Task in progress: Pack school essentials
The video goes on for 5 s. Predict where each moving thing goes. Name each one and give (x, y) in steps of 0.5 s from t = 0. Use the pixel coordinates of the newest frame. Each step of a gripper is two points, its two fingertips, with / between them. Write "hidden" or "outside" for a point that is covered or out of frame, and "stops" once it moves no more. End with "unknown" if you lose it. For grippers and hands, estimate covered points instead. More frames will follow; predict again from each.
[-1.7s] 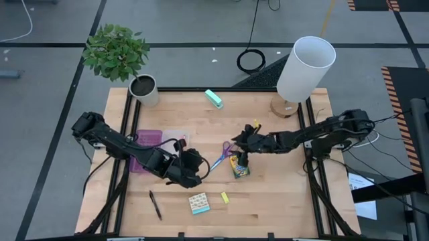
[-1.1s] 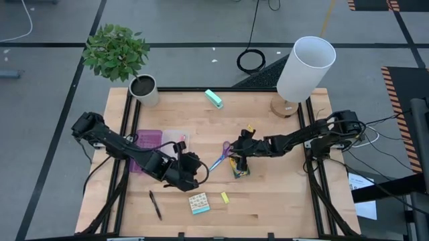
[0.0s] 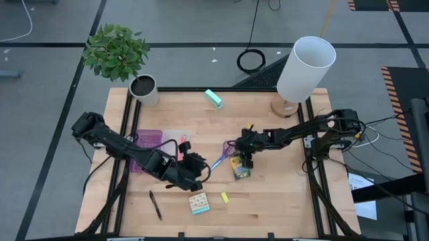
purple-handled scissors: (222, 155) (222, 155) (222, 155) (222, 153) (225, 150) (233, 146) (236, 148) (236, 149) (236, 151) stops
robot's left gripper: (206, 160)/(208, 165) (206, 160)/(208, 165) (208, 160)/(209, 165) (208, 160)/(209, 165) (208, 158)/(210, 164) (210, 150)/(214, 161) (214, 155)/(217, 163) (217, 157)/(219, 164) (215, 152)/(219, 163) (217, 158)/(219, 164) (217, 162)/(218, 162)
robot's right gripper: (234, 155)/(234, 150) (234, 156)/(234, 151) (233, 156)/(233, 151) (233, 155)/(233, 155) (234, 153)/(234, 153) (241, 147)/(241, 147) (242, 150)/(242, 149) (242, 150)/(242, 150) stops

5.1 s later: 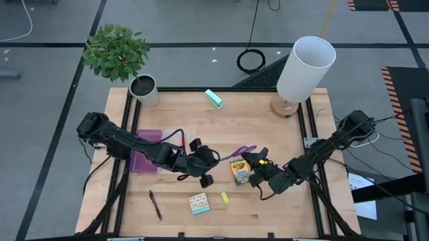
purple-handled scissors: (236, 153) (236, 153) (236, 153) (227, 145) (197, 141) (176, 146) (177, 147) stops
robot's left gripper: (217, 161)/(218, 162) (217, 157)/(219, 163) (218, 161)/(218, 162) (210, 155)/(210, 156) (184, 156)/(185, 156) (168, 163)/(168, 163) (172, 163)/(172, 164) (175, 165)/(175, 165) (175, 164)/(175, 164) (174, 163)/(176, 163) (177, 164)/(180, 165)
robot's right gripper: (241, 153)/(241, 153) (241, 153)/(241, 153) (241, 153)/(241, 153) (237, 161)/(239, 153) (238, 165)/(241, 156) (238, 167)/(242, 158) (244, 182)/(246, 171) (248, 191)/(250, 179) stops

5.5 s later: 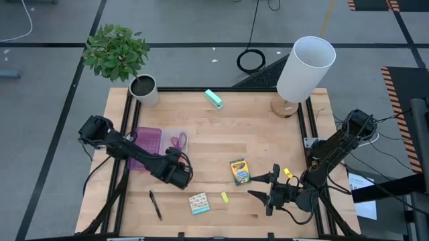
robot's left gripper: (173, 162)/(180, 165) (172, 161)/(176, 163) (169, 160)/(171, 161) (167, 158)/(172, 161) (176, 157)/(181, 160) (192, 168)/(194, 173) (195, 188)/(197, 193) (178, 199)/(183, 201) (162, 208)/(167, 210) (155, 208)/(160, 209) (154, 207)/(159, 208)
robot's right gripper: (248, 191)/(250, 179) (248, 191)/(250, 179) (248, 191)/(250, 179) (248, 191)/(250, 179) (248, 191)/(250, 179) (248, 196)/(249, 183) (248, 198)/(249, 186) (249, 202)/(248, 189) stops

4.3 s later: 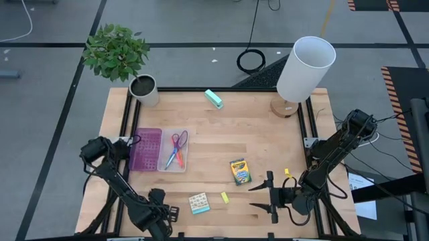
black pen: hidden hidden hidden hidden (158, 203) (159, 203) (162, 201) (167, 195) (175, 178) (178, 158) (174, 148)
robot's left gripper: (158, 209)/(164, 210) (154, 207)/(159, 208) (153, 207)/(158, 208) (154, 207)/(159, 208) (153, 206)/(159, 208) (158, 206)/(159, 206) (158, 205)/(160, 205) (164, 199)/(166, 200) (175, 182)/(176, 183) (178, 161)/(180, 162) (172, 147)/(173, 148)

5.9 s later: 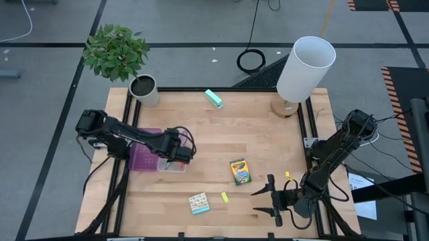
robot's left gripper: (170, 145)/(172, 146) (167, 146)/(169, 147) (166, 146)/(170, 147) (174, 149)/(179, 151) (194, 167)/(198, 171) (205, 187)/(207, 193) (215, 189)/(216, 195) (216, 188)/(218, 195) (227, 182)/(229, 189) (234, 163)/(235, 169) (226, 155)/(228, 160)
robot's right gripper: (253, 208)/(251, 196) (253, 208)/(251, 196) (253, 208)/(251, 196) (253, 208)/(251, 196) (250, 205)/(249, 193) (241, 204)/(242, 192) (238, 193)/(241, 182) (247, 181)/(251, 172) (247, 184)/(250, 174) (250, 191)/(252, 181) (249, 194)/(251, 184)

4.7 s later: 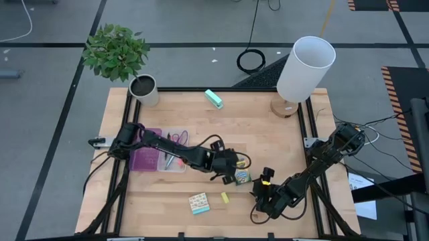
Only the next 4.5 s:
crayon box: (240, 171) (240, 172) (241, 172) (241, 174) (241, 176) (239, 179) (237, 182) stops
robot's left gripper: (231, 157)/(233, 163) (229, 155)/(231, 161) (230, 155)/(233, 160) (233, 160)/(235, 166) (231, 161)/(233, 166) (229, 175)/(230, 180) (228, 179)/(228, 185) (219, 171)/(220, 177) (219, 175)/(220, 181) (219, 176)/(220, 182)
robot's right gripper: (250, 191)/(252, 181) (248, 195)/(250, 185) (247, 193)/(249, 183) (247, 193)/(248, 183) (248, 194)/(249, 184) (248, 193)/(249, 184) (250, 196)/(251, 185) (251, 197)/(252, 181) (250, 199)/(253, 181) (251, 201)/(253, 183)

